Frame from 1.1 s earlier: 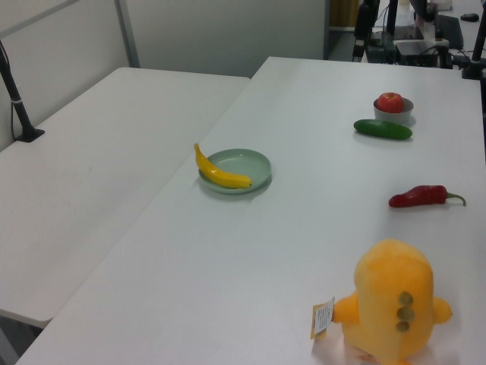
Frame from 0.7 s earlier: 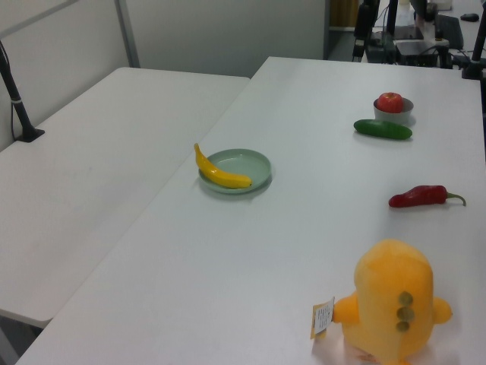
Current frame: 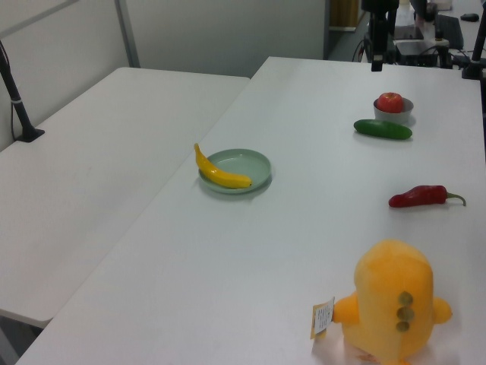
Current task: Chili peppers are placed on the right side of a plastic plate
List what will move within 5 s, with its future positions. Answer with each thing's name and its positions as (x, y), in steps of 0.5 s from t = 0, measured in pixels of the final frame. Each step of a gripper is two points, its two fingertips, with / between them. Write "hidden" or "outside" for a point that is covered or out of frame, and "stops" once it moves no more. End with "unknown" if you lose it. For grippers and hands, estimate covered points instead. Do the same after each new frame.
red chili pepper: (423, 196) (423, 196) (423, 196) (423, 196) (423, 196) (423, 196) (423, 196) (403, 178) (359, 130) (313, 107) (277, 111)
gripper: (375, 60)/(377, 72) (405, 75)/(411, 86) (425, 111)/(435, 123) (421, 153)/(432, 170) (422, 174)/(436, 193) (424, 185)/(437, 204) (429, 193)/(434, 202) (410, 177)/(415, 185) (367, 126)/(368, 133) (320, 105)/(318, 111) (284, 117)/(280, 122)

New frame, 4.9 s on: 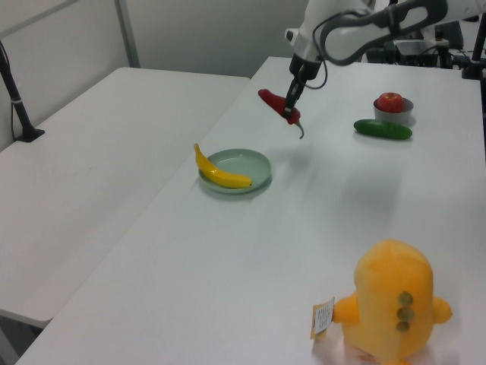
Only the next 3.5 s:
red chili pepper: (281, 108) (264, 121) (260, 140) stops
gripper: (289, 112)/(286, 118) (272, 125)/(268, 131) (268, 128)/(263, 139) (268, 117)/(261, 134) (280, 87)/(272, 105) (332, 44)/(317, 57) (375, 32)/(361, 43) (376, 43)/(363, 53)

